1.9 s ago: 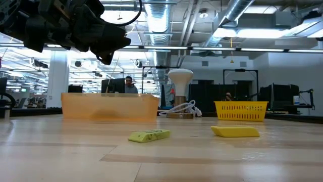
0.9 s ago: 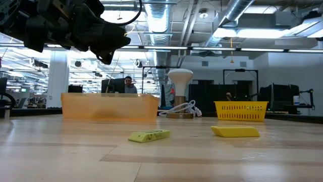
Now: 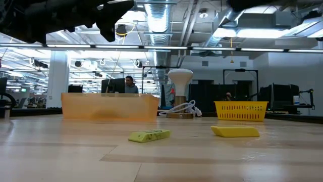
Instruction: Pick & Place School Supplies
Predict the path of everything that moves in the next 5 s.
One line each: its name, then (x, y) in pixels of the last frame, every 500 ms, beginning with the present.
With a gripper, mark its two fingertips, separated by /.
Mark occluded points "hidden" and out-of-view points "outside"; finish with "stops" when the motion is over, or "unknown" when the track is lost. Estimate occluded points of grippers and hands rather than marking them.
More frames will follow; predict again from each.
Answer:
worn yellow-green eraser: (149, 135) (149, 135) (149, 135) (149, 135) (149, 135) (149, 135) (149, 135) (149, 135) (149, 135) (152, 136) (163, 138)
robot's left gripper: (134, 2)/outside (126, 46)/(121, 38) (128, 48)/(121, 38) (159, 93)/(153, 78) (158, 88)/(158, 86) (149, 108)/(149, 108) (143, 114)/(143, 114) (149, 113)/(149, 113) (151, 111)/(151, 111) (157, 118)/(157, 118) (169, 129)/(169, 129)
robot's right gripper: (230, 4)/(233, 8) (203, 48)/(208, 50) (205, 31)/(209, 38) (208, 32)/(211, 39) (209, 36)/(211, 43) (209, 37)/(211, 44) (209, 37)/(211, 44) (208, 37)/(210, 45) (216, 31)/(219, 35) (219, 33)/(221, 35) (220, 32)/(222, 35)

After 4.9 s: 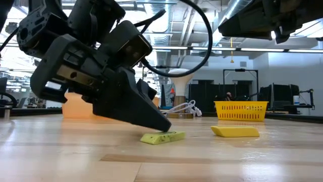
worn yellow-green eraser: (163, 138) (163, 138) (163, 138) (163, 138) (163, 138) (163, 138) (164, 138) (160, 134) (157, 130) (159, 132) (161, 135)
robot's left gripper: (170, 126)/(170, 126) (165, 137)/(165, 137) (147, 156)/(146, 156) (145, 156)/(145, 156) (157, 119)/(157, 119) (161, 112)/(161, 112) (172, 126)/(172, 126) (159, 139)/(159, 139) (152, 147)/(151, 147) (146, 151)/(146, 151) (155, 129)/(155, 129)

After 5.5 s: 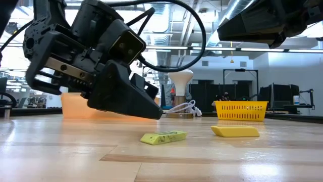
robot's left gripper: (160, 116)/(160, 116) (159, 115)/(159, 115) (160, 127)/(160, 127) (165, 124)/(165, 124) (160, 135)/(160, 135) (145, 154)/(145, 154) (150, 138)/(150, 138) (170, 113)/(170, 113) (167, 150)/(166, 150) (151, 157)/(151, 157) (149, 159)/(148, 159)
robot's right gripper: (219, 35)/(219, 38) (221, 31)/(223, 33) stops

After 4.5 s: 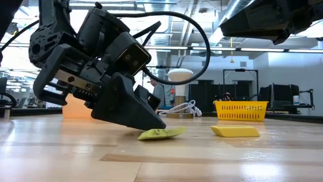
robot's left gripper: (151, 157)/(151, 157) (149, 159)/(148, 159) (146, 161)/(146, 161) (148, 161)/(148, 161) (149, 152)/(149, 152) (151, 103)/(151, 103) (151, 94)/(151, 94) stops
robot's right gripper: (222, 31)/(223, 34) (222, 31)/(223, 34) (222, 31)/(223, 34) (222, 30)/(223, 34) (222, 30)/(223, 34) (227, 87)/(228, 88) (225, 112)/(225, 112) (236, 126)/(236, 126) (230, 123)/(230, 123) (224, 121)/(224, 121) (227, 127)/(227, 127)

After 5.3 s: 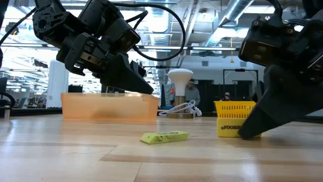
yellow Ticonderoga eraser: (239, 127) (239, 127) (239, 127) (239, 127) (239, 127) (239, 127) (238, 127) (241, 111) hidden hidden hidden
robot's left gripper: (151, 93)/(151, 93) (151, 93)/(151, 93) (151, 93)/(151, 93) (154, 95)/(152, 94) (154, 96)/(151, 94) (154, 96)/(151, 94) (154, 96)/(151, 94) (154, 103)/(152, 103) (148, 111)/(147, 111) (150, 109)/(148, 109) (150, 109)/(148, 109)
robot's right gripper: (243, 136)/(243, 136) (249, 120)/(249, 120) (210, 51)/(209, 54) (219, 125)/(213, 129) (249, 119)/(242, 122) (254, 132)/(246, 134) (247, 132)/(245, 132) (223, 111)/(222, 111) outside outside outside

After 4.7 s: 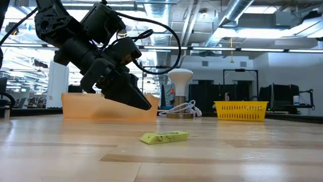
robot's left gripper: (150, 109)/(148, 109) (150, 109)/(148, 109) (150, 109)/(148, 109) (151, 108)/(148, 109) (147, 107)/(146, 101) (154, 88)/(161, 77) (197, 107)/(211, 96) (166, 122)/(187, 112) (149, 132)/(169, 126) (145, 149)/(167, 149) (133, 160)/(156, 163)
robot's right gripper: outside outside outside outside (275, 57)/(273, 54) (287, 100)/(282, 88) outside/(306, 78) outside/(315, 66) outside/(312, 62) outside/(316, 62) outside/(321, 59)

